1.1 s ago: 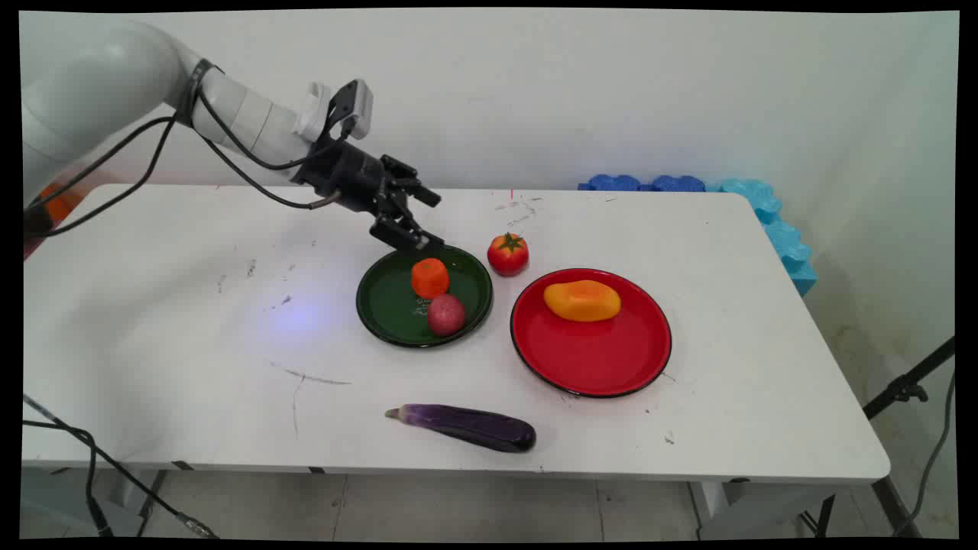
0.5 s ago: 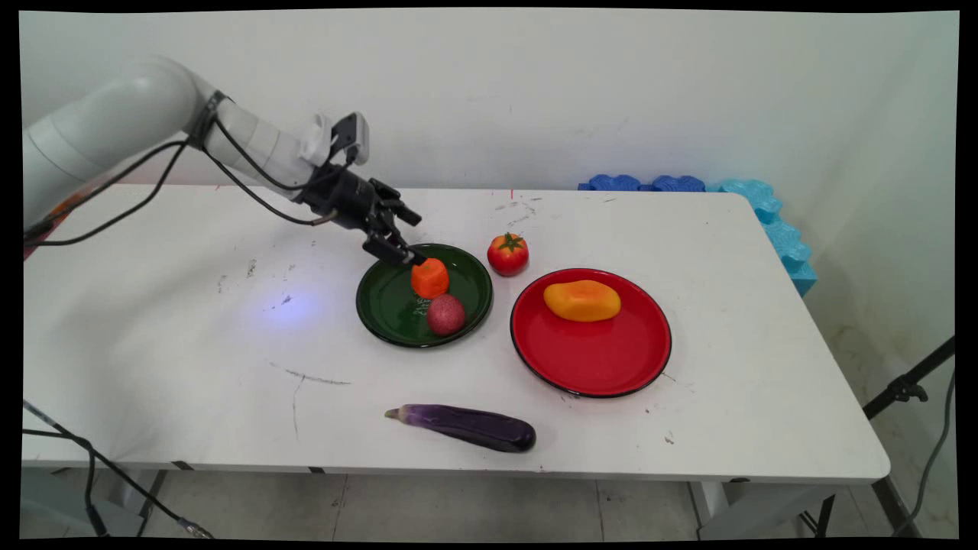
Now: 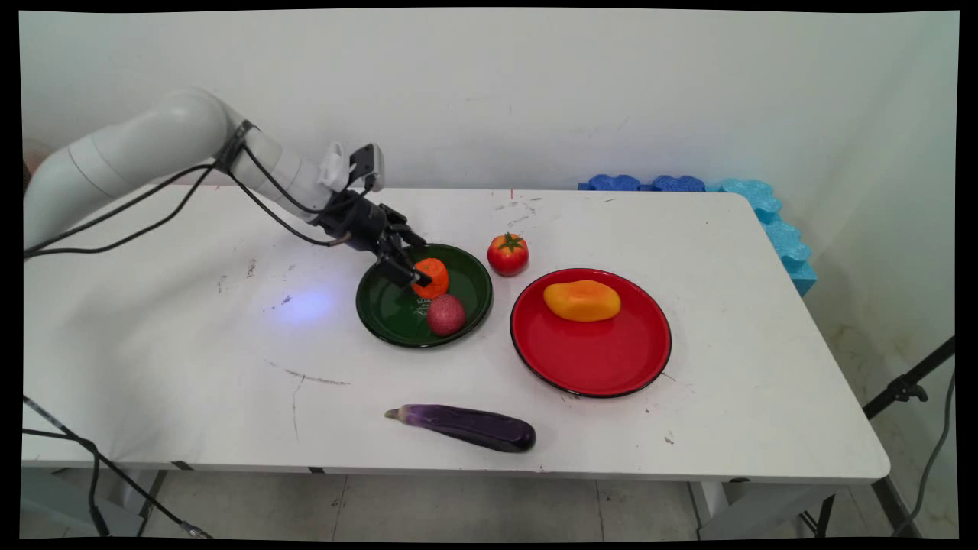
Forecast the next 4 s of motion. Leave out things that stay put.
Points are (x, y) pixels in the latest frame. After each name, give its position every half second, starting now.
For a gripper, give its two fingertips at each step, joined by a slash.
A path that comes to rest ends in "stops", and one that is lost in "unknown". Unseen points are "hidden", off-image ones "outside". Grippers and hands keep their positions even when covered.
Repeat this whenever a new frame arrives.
orange fruit: (429, 278) (432, 277) (434, 277) (438, 248) (453, 225) (460, 266) (460, 320) (462, 358) (471, 376)
black robot gripper: (429, 284)/(425, 244) (437, 286)/(428, 250) (445, 288)/(432, 256) (452, 260)/(437, 230) (467, 239)/(452, 205) (470, 281)/(458, 243) (471, 337)/(462, 296) (475, 375)/(464, 336) (481, 393)/(472, 353)

